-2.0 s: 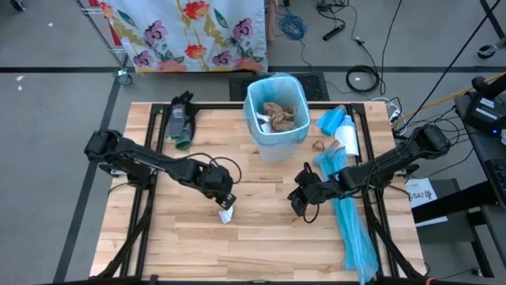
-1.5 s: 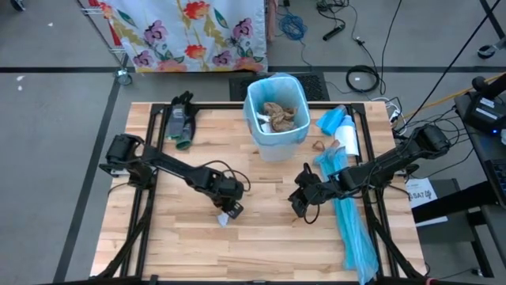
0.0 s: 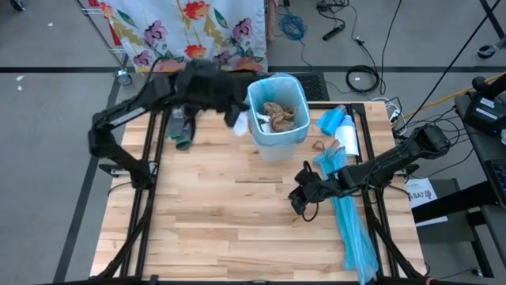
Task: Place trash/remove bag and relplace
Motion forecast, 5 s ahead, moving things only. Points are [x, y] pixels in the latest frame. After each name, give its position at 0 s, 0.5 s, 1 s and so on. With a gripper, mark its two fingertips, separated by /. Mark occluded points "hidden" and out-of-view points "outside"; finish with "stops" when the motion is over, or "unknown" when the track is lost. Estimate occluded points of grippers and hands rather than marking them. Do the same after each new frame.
white paper scrap: [240, 123] [270, 119] [276, 127] [278, 129] [279, 129] [279, 129] [274, 130] [264, 131] [257, 133] [250, 134] [249, 135]
white plastic trash bin: [276, 119] [276, 119] [276, 119] [277, 119] [278, 119] [278, 119] [274, 119] [266, 120] [262, 123] [258, 125] [258, 125]
filled blue trash bag: [276, 112] [276, 112] [276, 112] [277, 112] [278, 112] [278, 112] [274, 113] [266, 114] [262, 117] [258, 119] [258, 120]
robot's left gripper: [248, 110]/[248, 110] [277, 95]/[278, 97] [272, 77]/[274, 82] [247, 87]/[248, 90] [230, 103]/[230, 103] [222, 124]/[222, 124] [221, 139]/[221, 140] [218, 142]/[218, 142] [218, 142]/[218, 142] [219, 133]/[219, 133] [218, 112]/[218, 112]
robot's right gripper: [288, 196]/[290, 195] [287, 189]/[289, 187] [290, 181]/[292, 180] [304, 172]/[306, 171] [314, 157]/[316, 156] [323, 130]/[323, 130] [310, 120]/[310, 120] [291, 131]/[291, 131] [301, 136]/[301, 136] [300, 125]/[301, 125] [299, 124]/[301, 125]

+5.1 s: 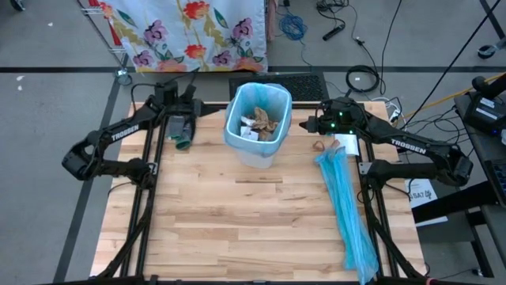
robot's left gripper: [218, 110]/[219, 110] [222, 119]/[222, 119] [224, 123]/[224, 123] [225, 119]/[225, 119] [225, 119]/[225, 119] [226, 123]/[226, 123] [227, 123]/[228, 123] [228, 121]/[228, 121] [224, 117]/[224, 117] stops

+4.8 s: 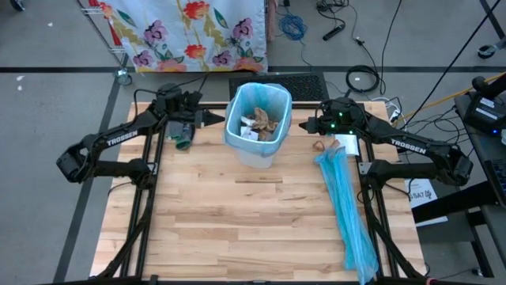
robot's right gripper: [299, 125]/[301, 125] [299, 125]/[301, 125] [299, 125]/[301, 125] [299, 125]/[301, 125] [299, 124]/[301, 125] [299, 124]/[301, 125] [298, 127]/[300, 128] [297, 129]/[299, 129] [292, 123]/[294, 123] [287, 122]/[289, 122] [285, 121]/[288, 121]

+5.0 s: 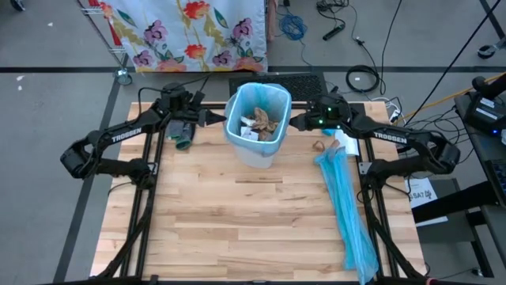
white paper scrap: [249, 135] [248, 135] [248, 135] [247, 134] [247, 132] [241, 146] [242, 152] [240, 149] [241, 151] hidden hidden
white plastic trash bin: [258, 125] [256, 124] [256, 124] [256, 121] [257, 118] [254, 136] [254, 140] [250, 139] stops
filled blue trash bag: [258, 120] [256, 119] [256, 119] [256, 116] [257, 112] [254, 128] [254, 132] [251, 131] [251, 136] [251, 132] [251, 130]
robot's left gripper: [226, 119]/[226, 119] [226, 119]/[226, 119] [225, 118]/[225, 118] [222, 106]/[222, 106] [222, 99]/[222, 99] [227, 119]/[227, 119] [230, 130]/[230, 130] [233, 120]/[233, 120] [236, 118]/[236, 118] [235, 114]/[235, 114] [237, 108]/[237, 108]
robot's right gripper: [285, 121]/[288, 121] [282, 122]/[285, 122] [285, 118]/[285, 118] [295, 111]/[295, 111] [294, 104]/[294, 104] [282, 123]/[282, 123] [276, 120]/[276, 120] [272, 118]/[272, 118] [271, 124]/[271, 124] [270, 115]/[270, 115] [258, 116]/[258, 116]

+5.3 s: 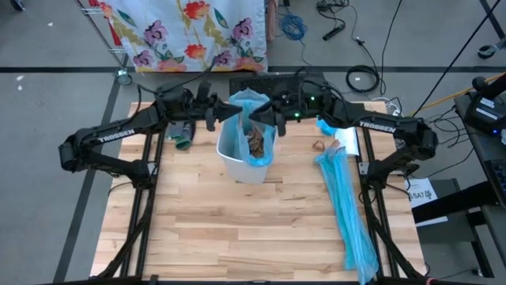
filled blue trash bag: [250, 129] [248, 128] [248, 128] [247, 127] [247, 127] [248, 122] [249, 119] stops
robot's left gripper: [241, 109]/[241, 109] [242, 109]/[242, 109] [243, 106]/[243, 106] [245, 108]/[245, 109] [244, 112]/[243, 115] [231, 108]/[230, 112] [230, 103]/[229, 108] [231, 102]/[229, 108] [226, 97]/[226, 98] [243, 102]/[243, 102] [252, 101]/[252, 101]
robot's right gripper: [250, 115]/[250, 114] [244, 111]/[245, 108] [240, 114]/[241, 111] [239, 112]/[239, 112] [239, 115]/[239, 115] [241, 100]/[241, 100] [248, 80]/[248, 80] [235, 88]/[235, 88] [235, 86]/[235, 86] [234, 90]/[234, 90] [233, 95]/[233, 95]

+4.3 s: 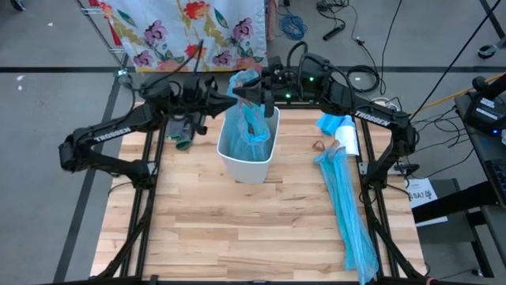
filled blue trash bag: [247, 118] [247, 118] [247, 117] [249, 120] [250, 123] [250, 125] [250, 124] [254, 114] [271, 88] [312, 82] [354, 77]
robot's left gripper: [236, 102]/[236, 102] [252, 101]/[252, 101] [251, 98]/[251, 98] [255, 98]/[255, 98] [259, 104]/[259, 104] [259, 110]/[259, 110] [246, 101]/[246, 101] [223, 78]/[223, 78] [215, 84]/[215, 84] stops
robot's right gripper: [234, 89]/[234, 89] [233, 93]/[233, 93] [233, 95]/[233, 95] [233, 97]/[233, 97] [235, 90]/[235, 90] [241, 78]/[241, 78] [241, 79]/[241, 79] [249, 51]/[249, 51] outside outside outside

